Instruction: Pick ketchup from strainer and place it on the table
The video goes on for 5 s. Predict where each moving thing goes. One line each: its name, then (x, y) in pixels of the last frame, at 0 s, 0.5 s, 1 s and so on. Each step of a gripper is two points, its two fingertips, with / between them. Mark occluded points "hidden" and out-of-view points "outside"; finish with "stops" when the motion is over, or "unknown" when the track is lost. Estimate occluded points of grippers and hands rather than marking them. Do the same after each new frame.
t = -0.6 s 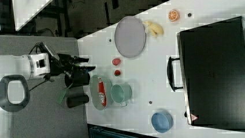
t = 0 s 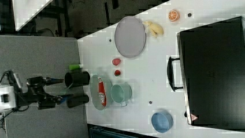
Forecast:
red ketchup bottle: (102, 93) (102, 93) (102, 93) (102, 93) (102, 93) (102, 93) (98, 92) (87, 91) (77, 90) (72, 82) (87, 63)
black robot gripper: (64, 80)/(70, 96) (63, 90)/(69, 98) (63, 98)/(69, 100) (82, 99)/(86, 100) (96, 100)/(99, 100) (100, 98)/(103, 99) (99, 97)/(102, 98) (88, 97)/(92, 98) (78, 96)/(82, 97) (74, 89)/(78, 90) (88, 70)/(93, 73)

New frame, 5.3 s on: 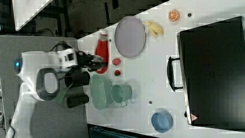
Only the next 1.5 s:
red ketchup bottle: (102, 53) (123, 66) (138, 74) (145, 77)
black robot gripper: (103, 59)/(107, 65) (122, 72)/(126, 77) (134, 79)/(140, 84) (140, 81)/(147, 87)

